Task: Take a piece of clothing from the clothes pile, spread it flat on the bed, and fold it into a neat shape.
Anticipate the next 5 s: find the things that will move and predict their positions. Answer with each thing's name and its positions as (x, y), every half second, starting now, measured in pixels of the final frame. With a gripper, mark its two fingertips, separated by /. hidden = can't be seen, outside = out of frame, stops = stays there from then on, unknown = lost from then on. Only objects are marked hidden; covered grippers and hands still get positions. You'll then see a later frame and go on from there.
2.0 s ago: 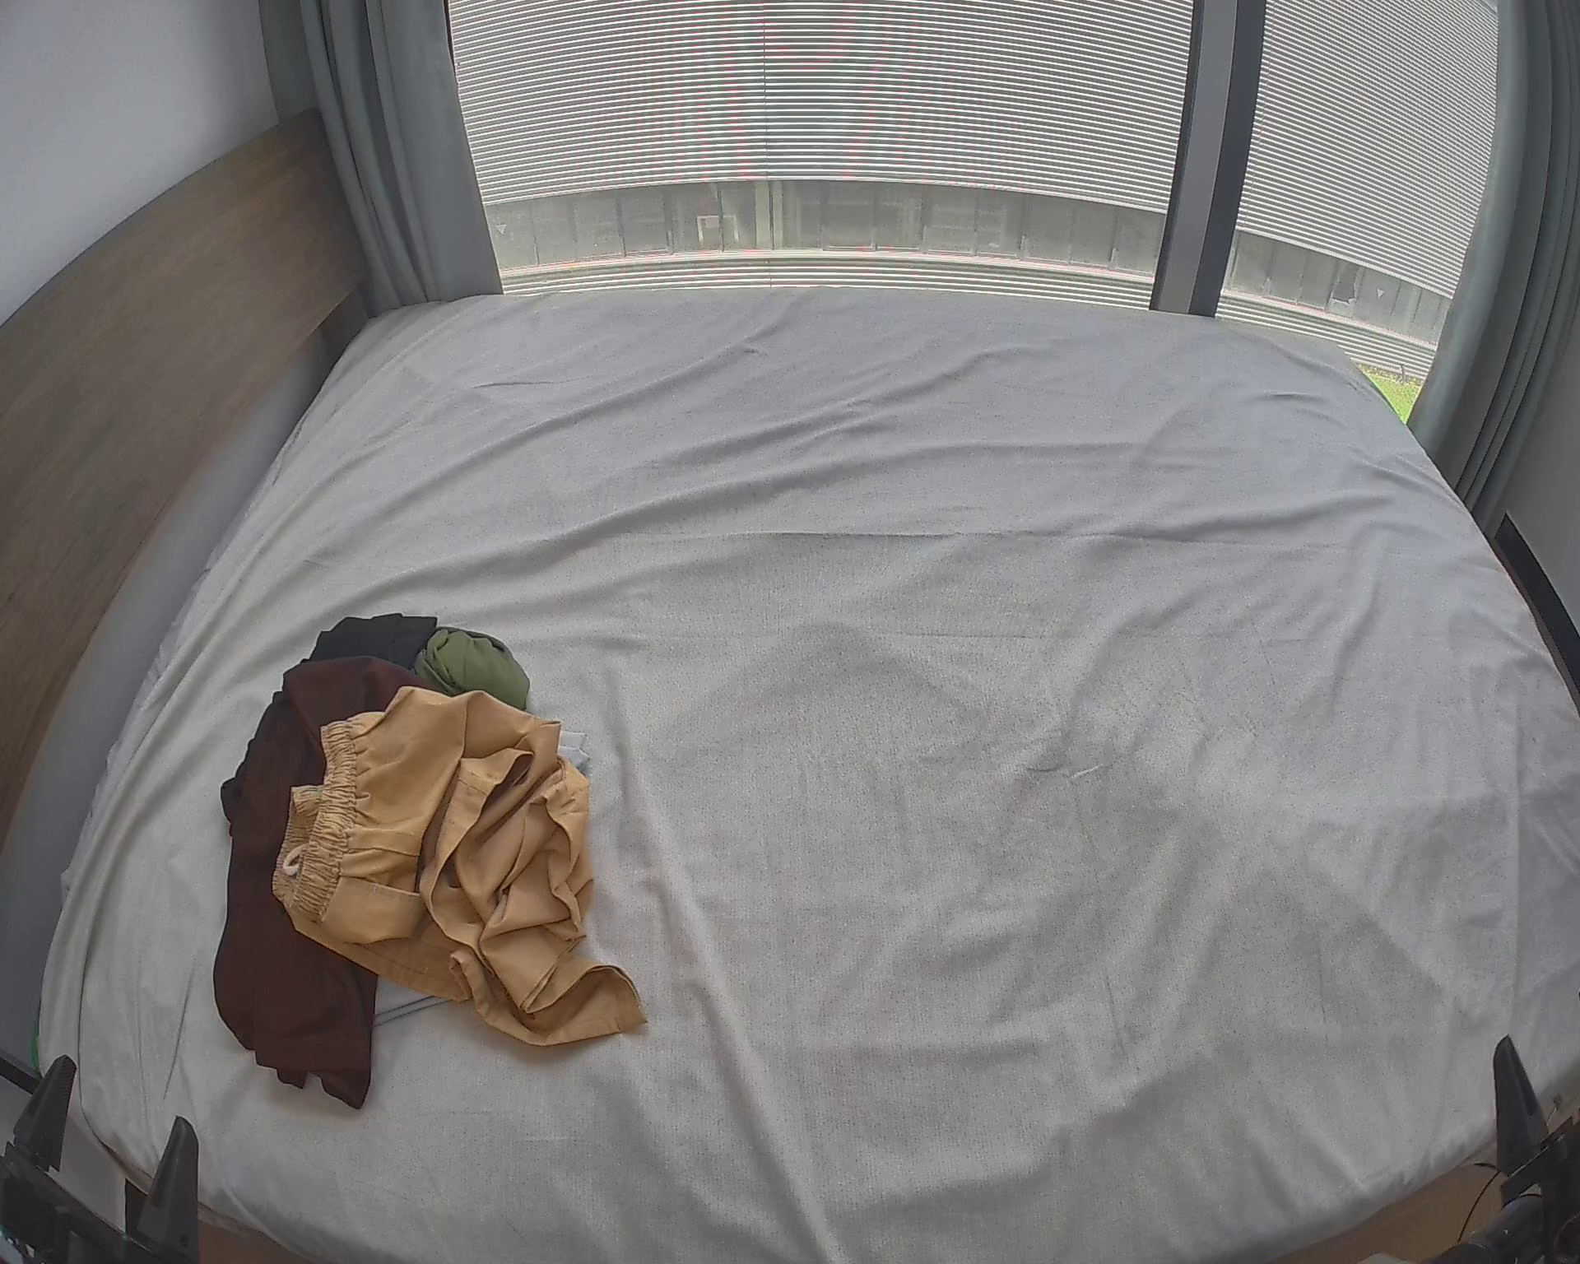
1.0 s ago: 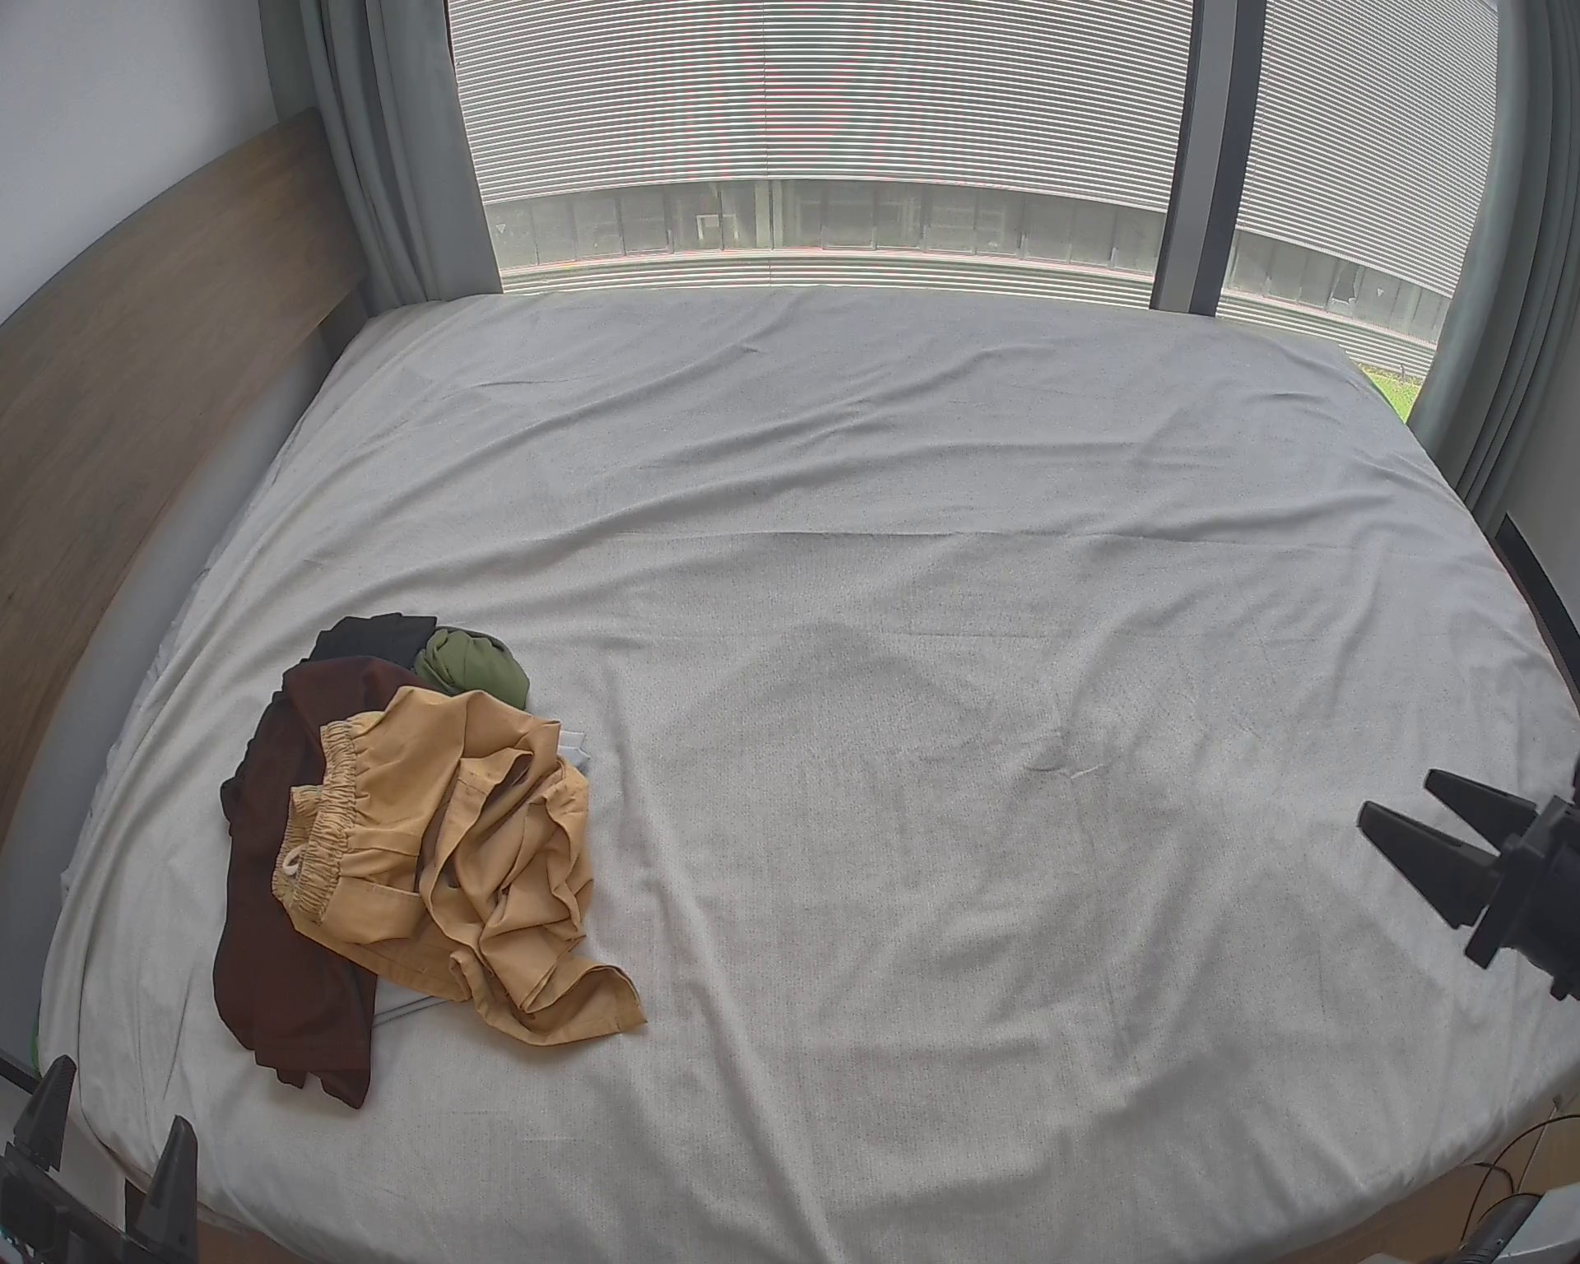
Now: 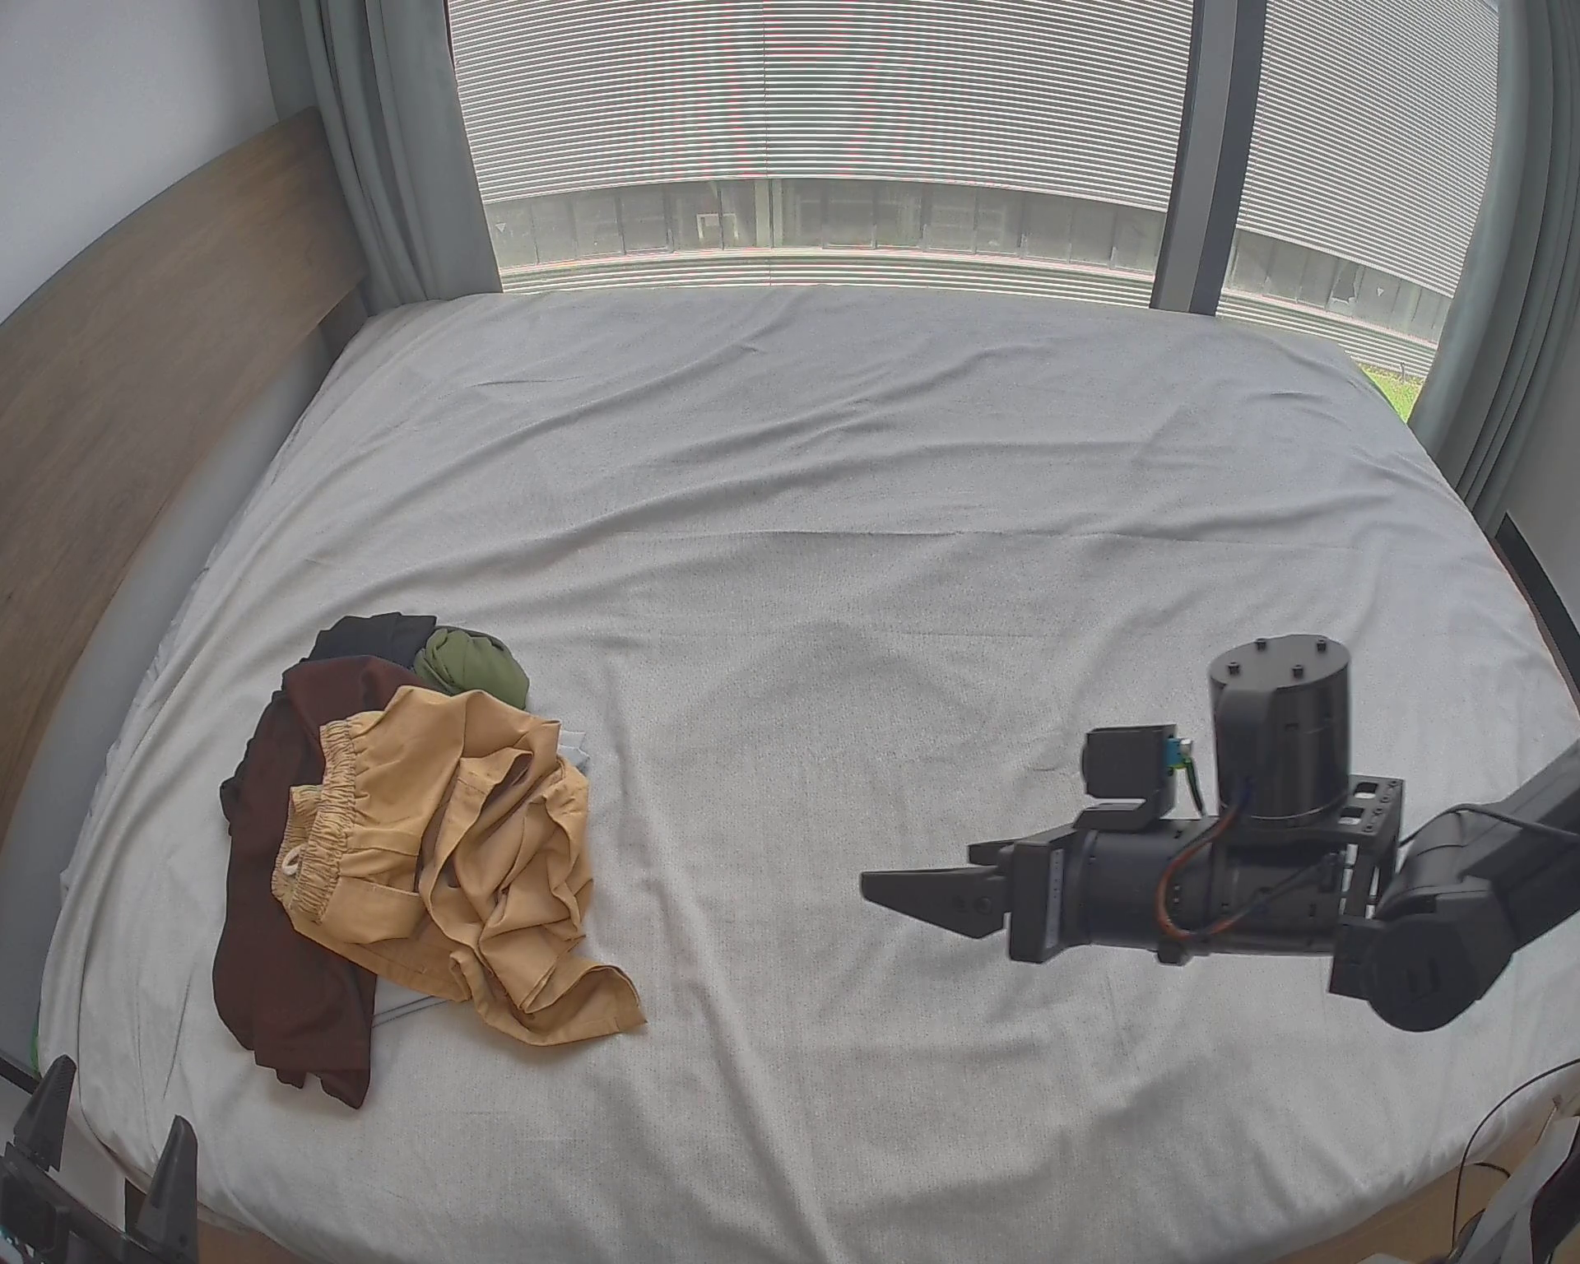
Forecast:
robot's right gripper: (871, 870)/(977, 840) (722, 887)/(826, 876) (615, 931)/(713, 929) (579, 961)/(683, 963) (545, 971)/(652, 973) (539, 995)/(652, 995) (517, 1001)/(629, 1000) (531, 1019)/(640, 1018) (580, 1016)/(635, 1017) (620, 995)/(626, 995) (645, 949)/(652, 950)

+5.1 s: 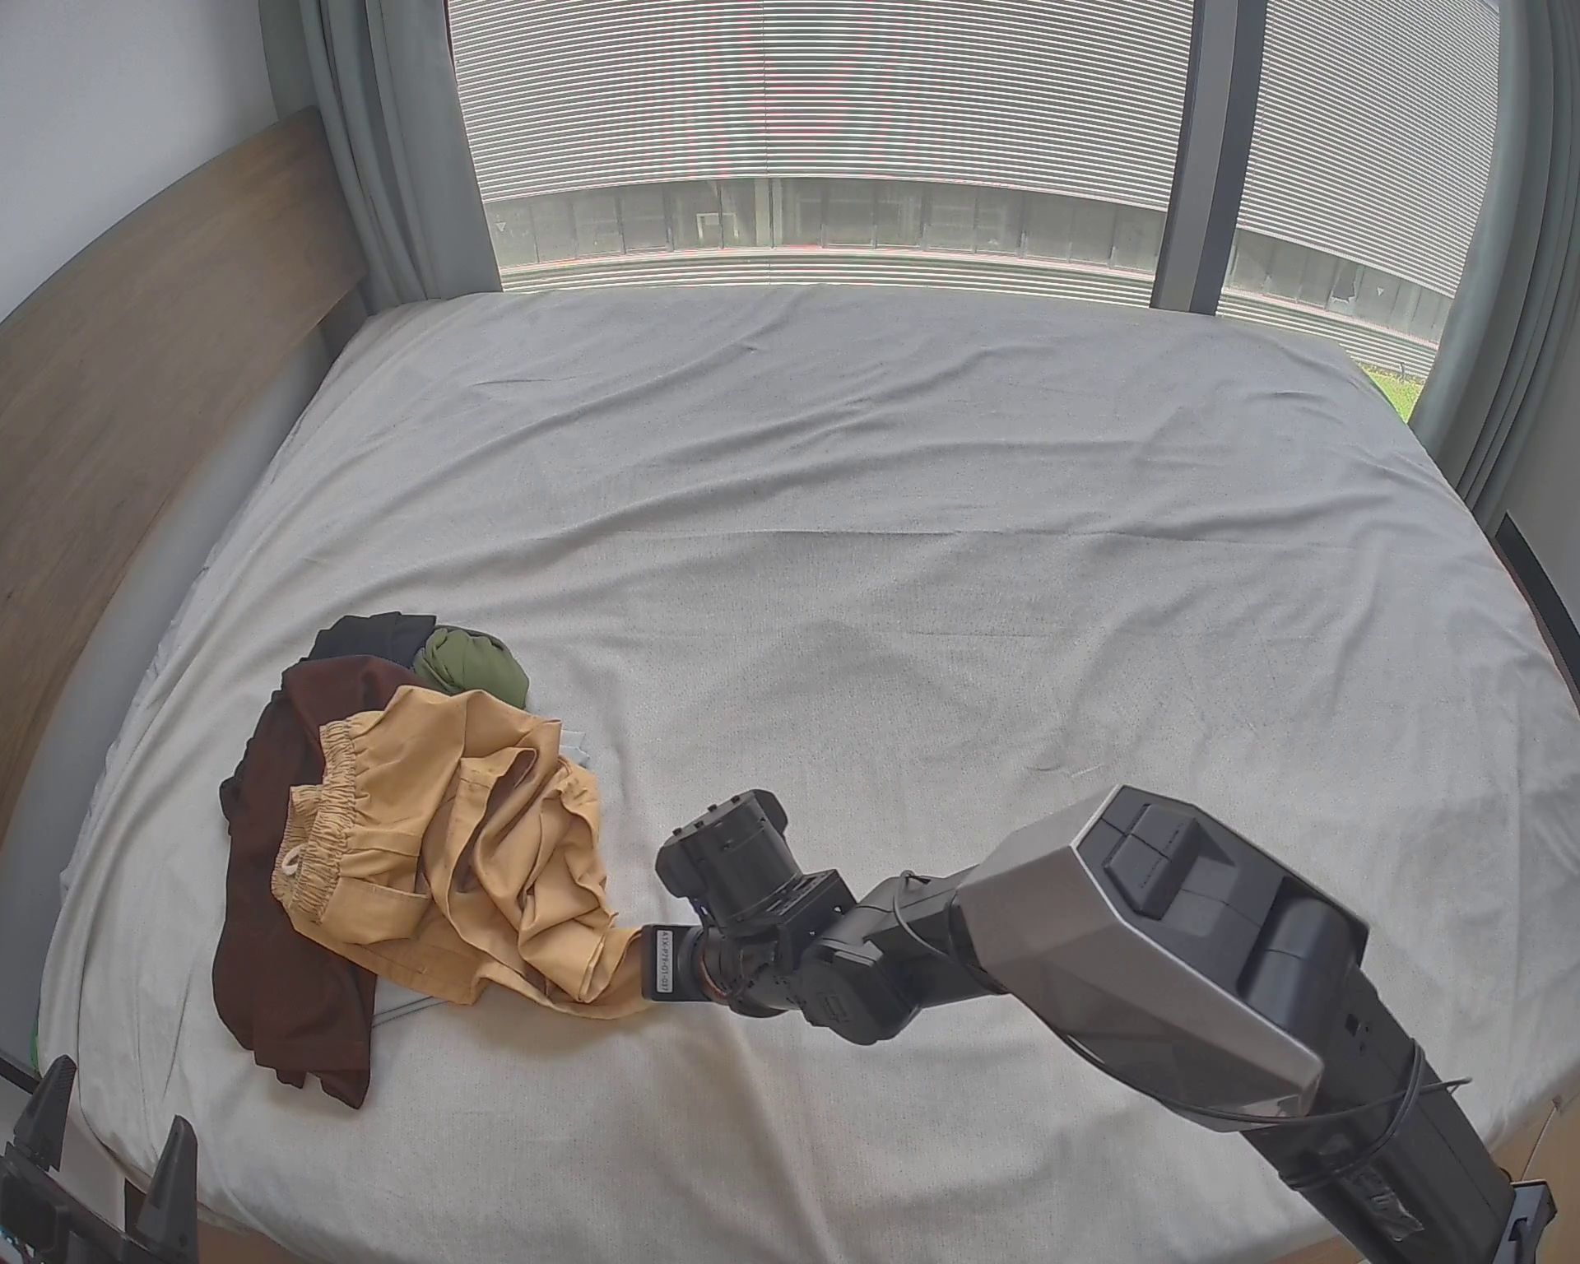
tan drawstring shorts: (464, 857) (478, 866) (518, 878) (579, 895) (618, 909) (660, 925) (713, 944) (755, 962) (788, 974) (807, 983) (817, 987)
robot's right gripper: (663, 951)/(670, 951) (725, 962)/(732, 962) (769, 981)/(776, 981) (852, 998)/(859, 997) (900, 1011)/(906, 1011) (949, 1021)/(956, 1021) (1006, 1034)/(1012, 1033) (1056, 1043)/(1062, 1043) (1097, 1053)/(1102, 1052) (1115, 1060)/(1121, 1059) (1122, 1059)/(1128, 1059)

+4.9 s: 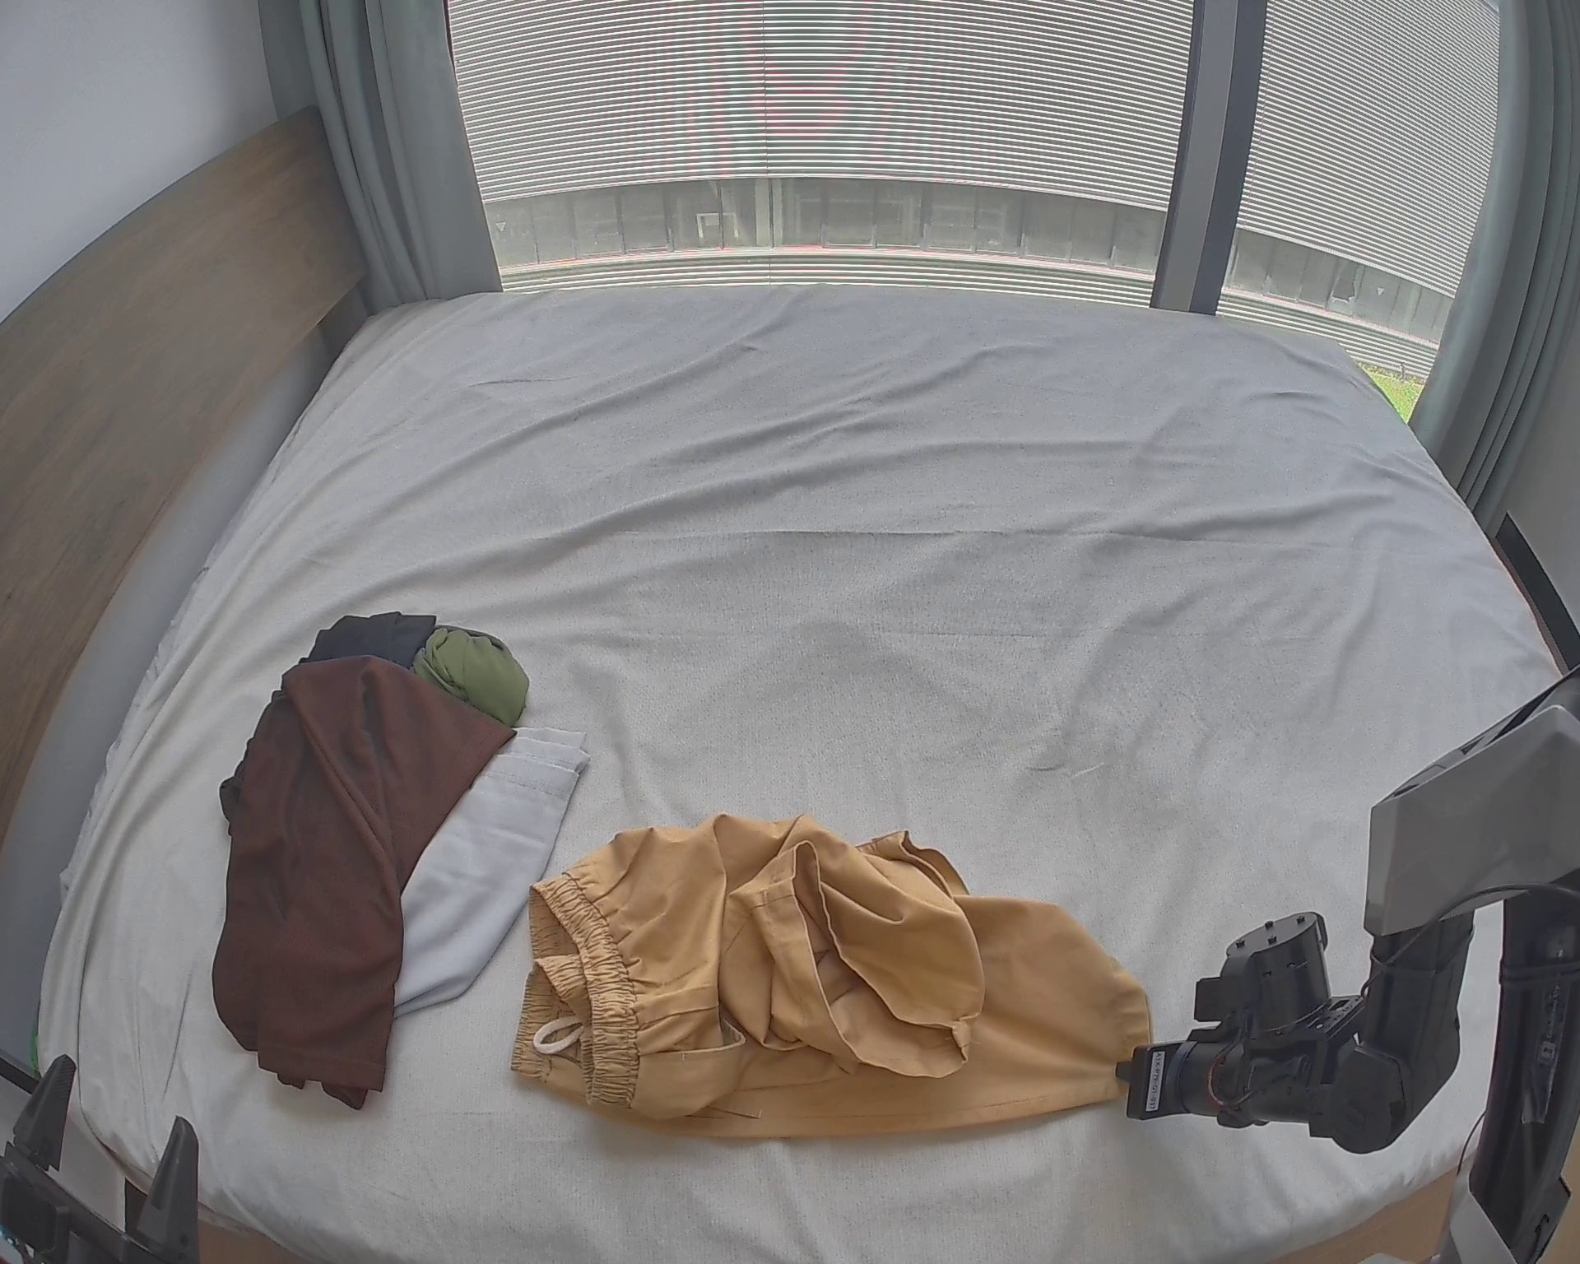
robot's left gripper: (70, 1057)/(180, 1120) (70, 1058)/(180, 1119) (70, 1057)/(180, 1119) (70, 1057)/(180, 1120) outside/(41, 928) (272, 743)/(346, 748) (438, 833)/(522, 826) (508, 905)/(594, 904) (531, 977)/(616, 978) (558, 1000)/(644, 1003) (598, 1010)/(684, 1007)
robot's right gripper: (1123, 1062)/(1129, 1061) (1063, 1014)/(1155, 1005) (1059, 909)/(1151, 897) (949, 797)/(1038, 789) (933, 780)/(1017, 774) (947, 784)/(1026, 779) (951, 790)/(1031, 785) (961, 793)/(1039, 789) (959, 805)/(1037, 800) stops

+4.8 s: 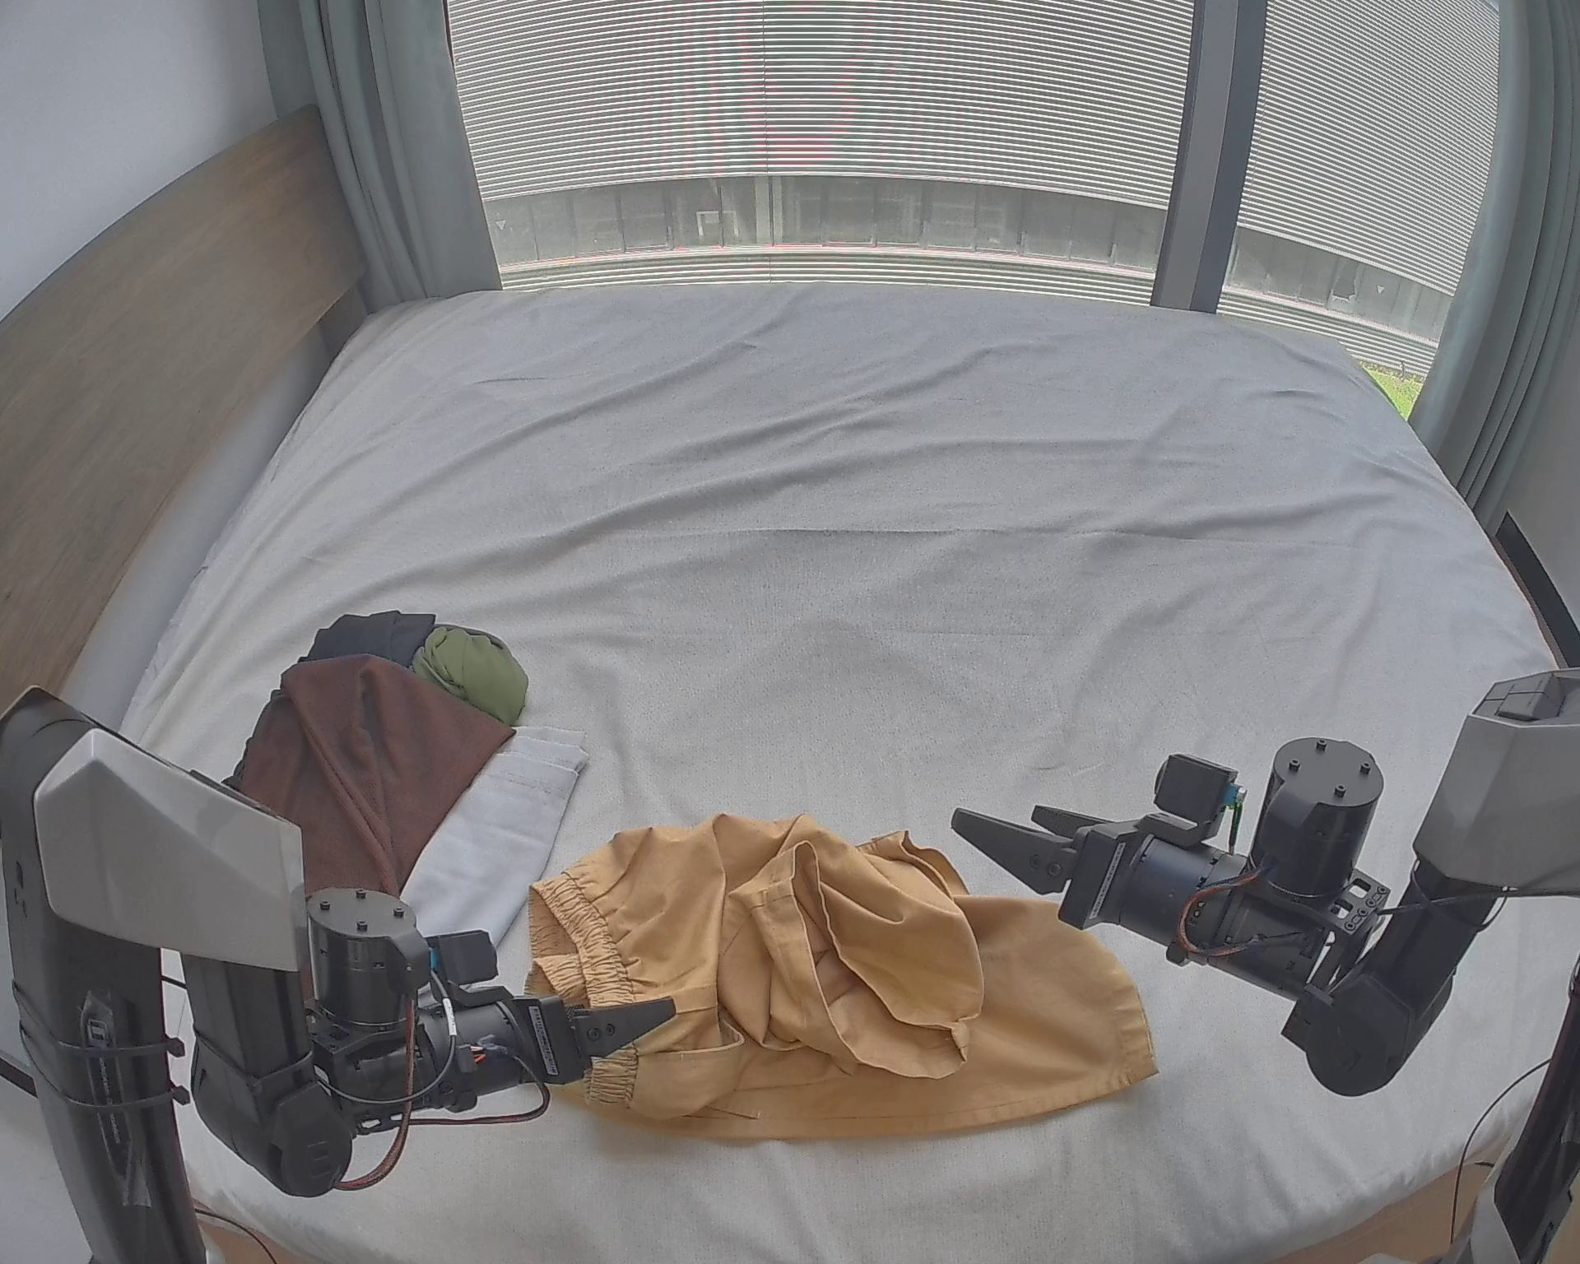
robot's left gripper: (582, 1007)/(667, 1004) (620, 1020)/(706, 1018) (639, 1027)/(724, 1023) (672, 1028)/(682, 1027) (656, 985)/(661, 985) (614, 922)/(619, 921) (595, 906)/(599, 905) (594, 908)/(598, 907) (594, 913)/(599, 912) (596, 913)/(600, 912) (579, 895)/(583, 893)
robot's right gripper: (961, 808)/(1040, 804) (959, 810)/(1038, 805) (958, 810)/(1037, 806) (959, 810)/(1038, 806) (926, 822)/(1006, 811) (811, 838)/(903, 828) (758, 809)/(853, 806) (741, 843)/(835, 834) (714, 868)/(808, 853) (757, 866)/(770, 864) (823, 855)/(828, 854)

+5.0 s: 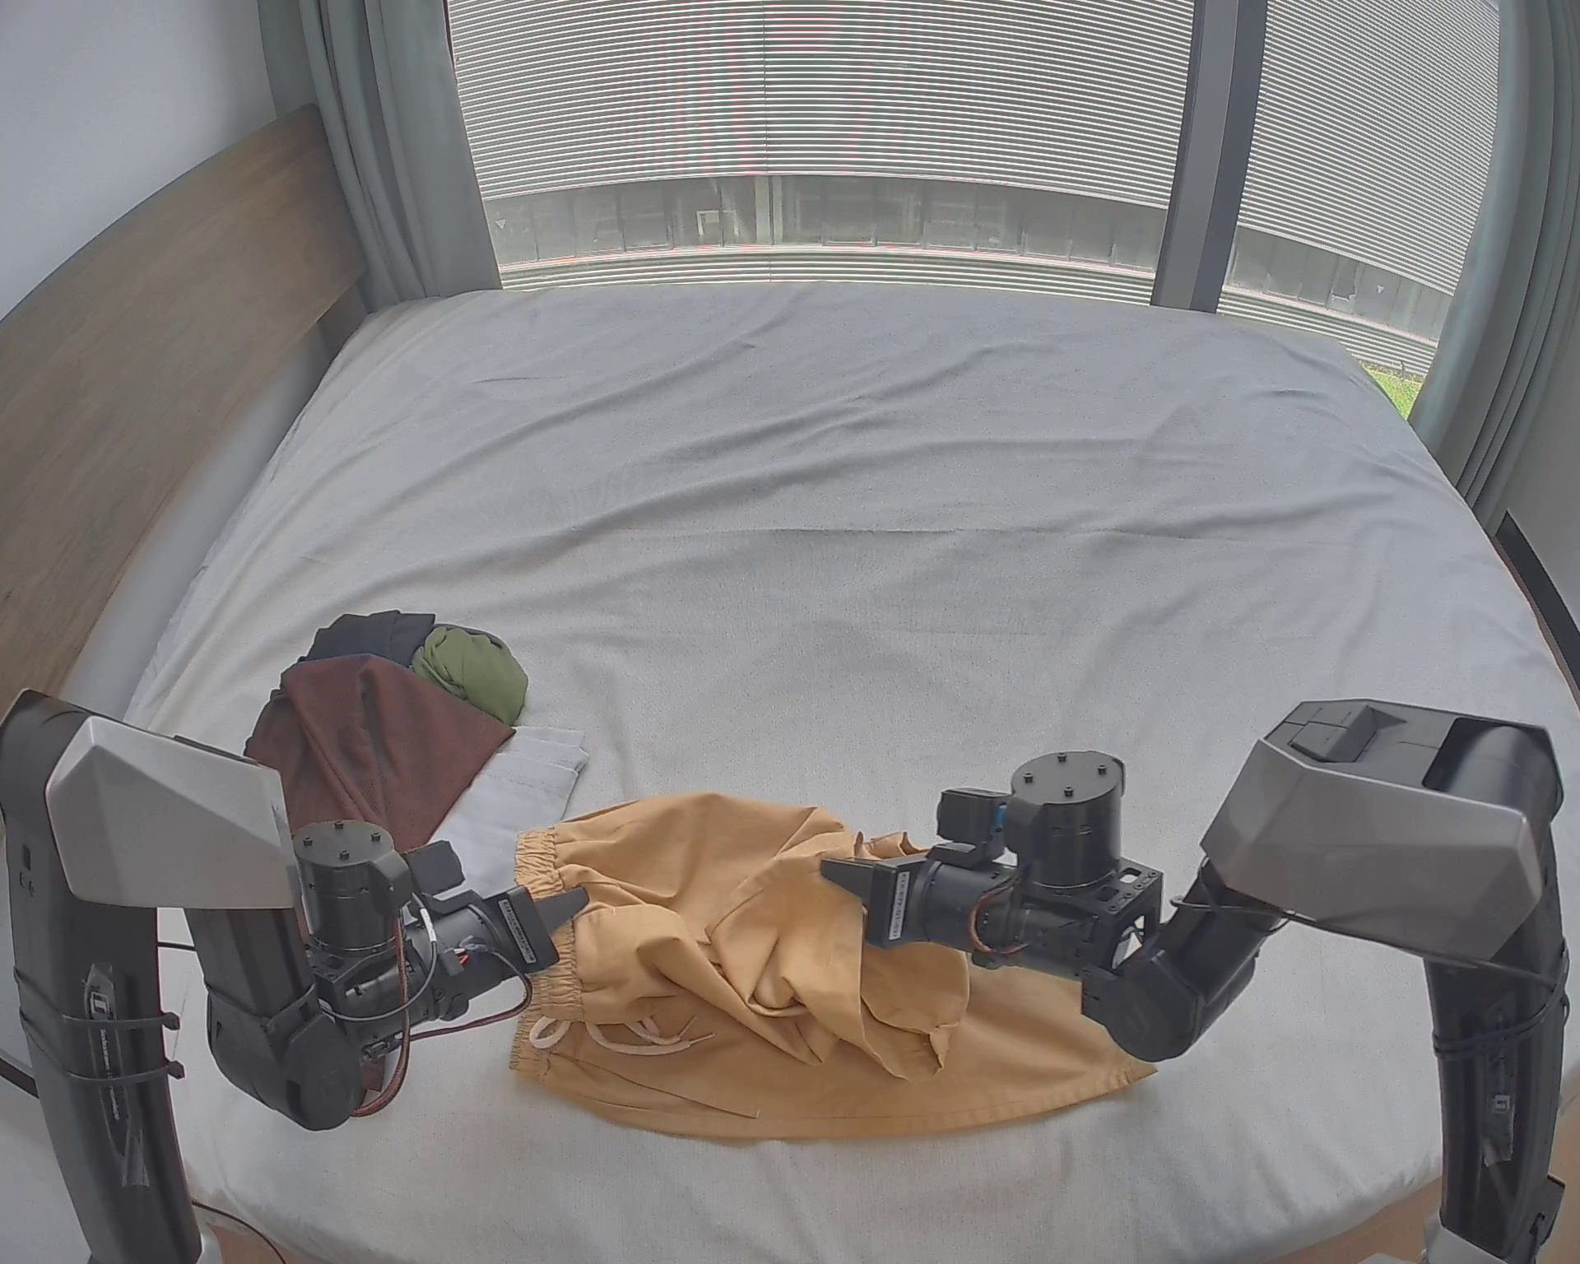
tan drawstring shorts: (807, 973) (805, 970) (805, 968) (805, 969) (805, 970) (805, 970) (805, 969) (805, 968) (801, 952) (796, 927) (804, 911)
robot's left gripper: (579, 895)/(583, 893) (574, 885)/(579, 884) (574, 889)/(579, 888) (577, 892)/(582, 891) (578, 893)/(583, 891) (578, 892)/(583, 891) (578, 892)/(583, 891) (579, 892)/(583, 891) (579, 816)/(583, 814) (564, 696)/(569, 695) (549, 665)/(554, 663)
robot's right gripper: (823, 855)/(828, 854) (953, 881)/(957, 880) (1008, 959)/(1011, 958) (968, 958)/(1014, 942) (907, 969)/(963, 939) (862, 980)/(919, 944) (864, 991)/(915, 958) (890, 973)/(893, 972) (911, 902)/(913, 901) (990, 789)/(991, 789) (1046, 726)/(1047, 726)

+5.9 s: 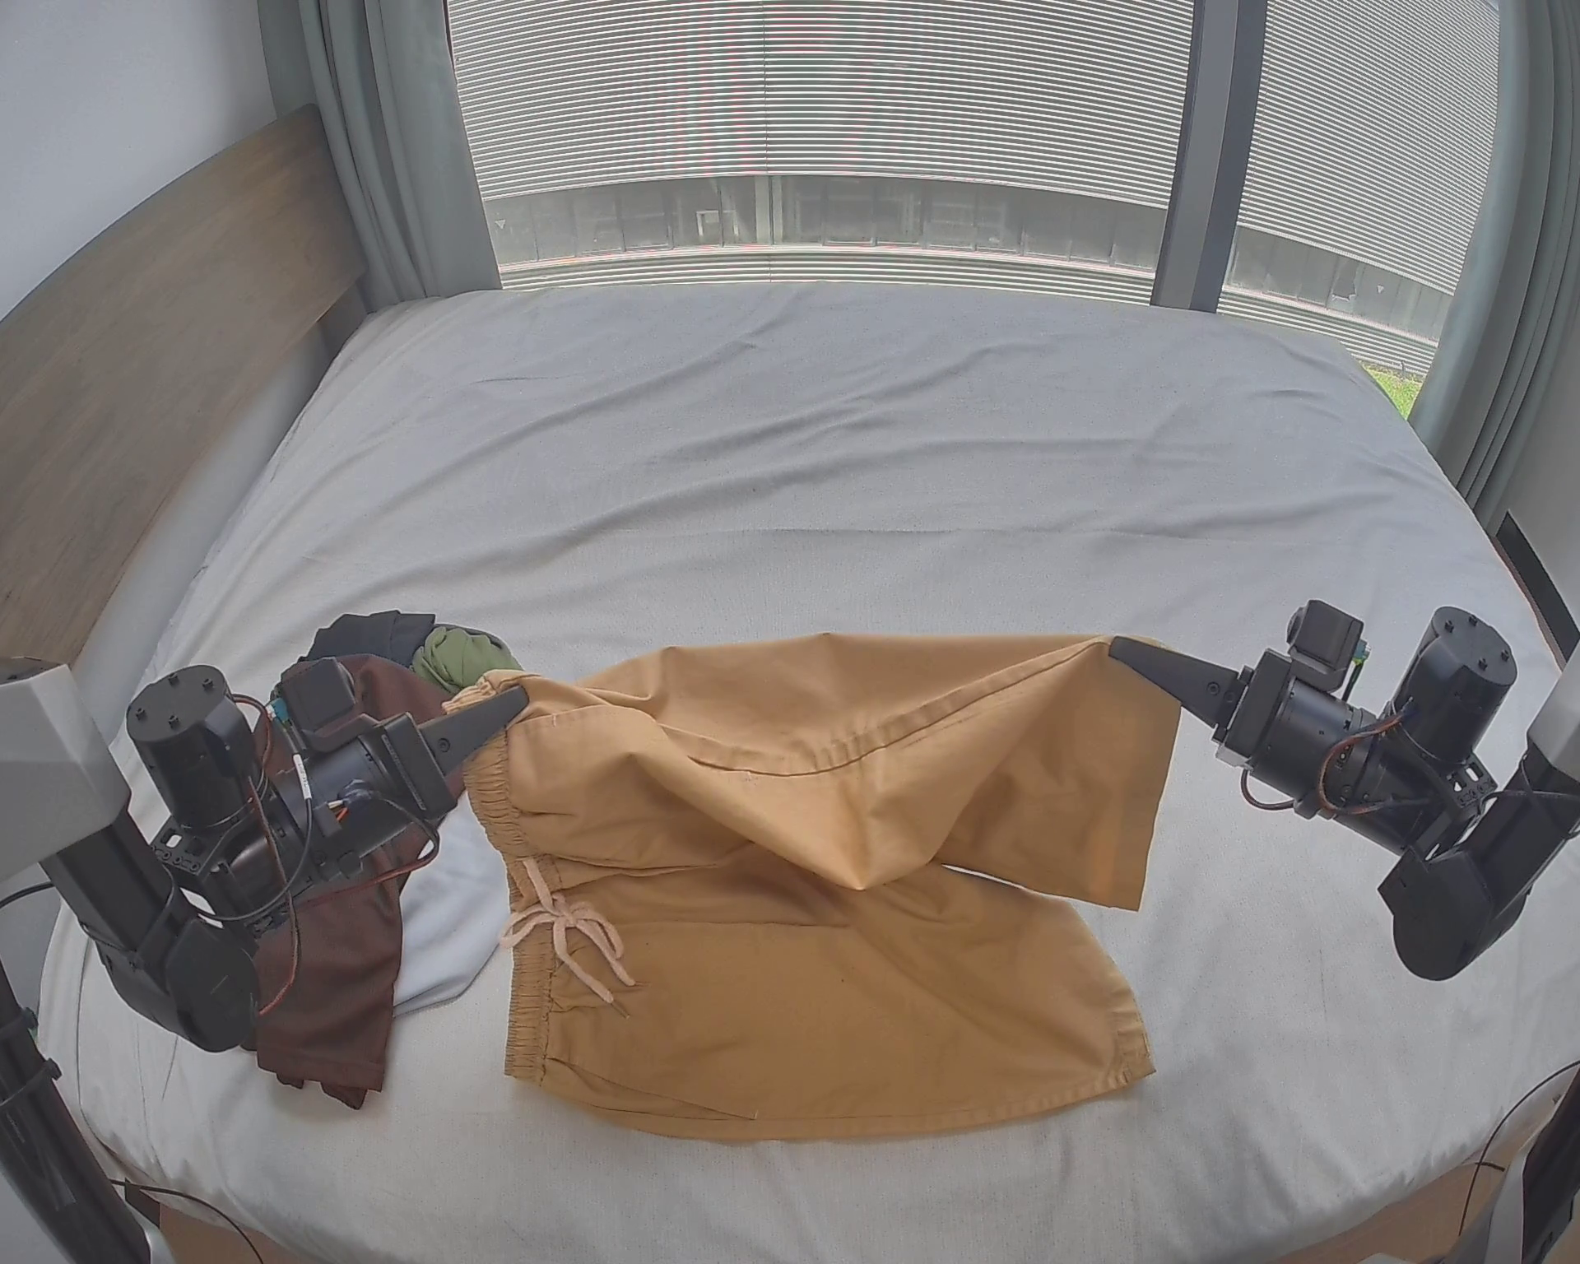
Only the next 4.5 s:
tan drawstring shorts: (817, 881) (819, 885) (820, 884) (817, 880) (815, 873) (816, 862) (820, 857) (816, 849) stops
robot's left gripper: (517, 694)/(520, 693) (510, 740)/(512, 740) (482, 754)/(484, 755) (469, 740)/(472, 741) (462, 726)/(465, 727) (455, 714)/(458, 714) (443, 714)/(446, 714) (445, 699)/(449, 699) (471, 663)/(474, 663) (490, 653)/(493, 652)
robot's right gripper: (1119, 639)/(1119, 640) (1131, 630)/(1131, 632) (1141, 629)/(1141, 630) (1147, 634)/(1148, 636) (1149, 634)/(1150, 636) (1160, 592)/(1160, 593) (1177, 578)/(1178, 580) (1157, 582)/(1157, 583) (1132, 570)/(1133, 572) (1109, 574)/(1110, 576)

